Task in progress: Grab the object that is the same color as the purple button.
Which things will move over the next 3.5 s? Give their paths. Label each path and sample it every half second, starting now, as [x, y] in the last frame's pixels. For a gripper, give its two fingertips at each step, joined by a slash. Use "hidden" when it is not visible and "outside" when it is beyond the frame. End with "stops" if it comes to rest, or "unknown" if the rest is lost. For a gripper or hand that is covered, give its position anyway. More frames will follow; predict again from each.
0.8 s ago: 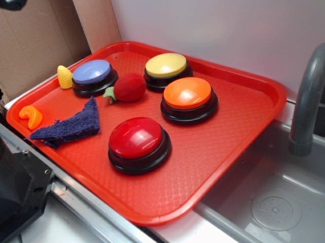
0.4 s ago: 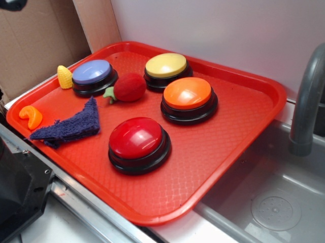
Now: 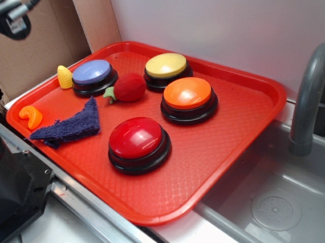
dark purple cloth: [71, 127] [71, 127] [71, 127] [71, 127] [71, 127] [71, 119] [70, 105] [69, 94]
robot's right gripper: outside/[20, 32] [17, 52]/[43, 65] [45, 89]/[67, 103] [55, 116]/[75, 131] [60, 132]/[79, 147] [62, 137]/[75, 147] [60, 130]/[71, 136] [64, 92]/[79, 97]

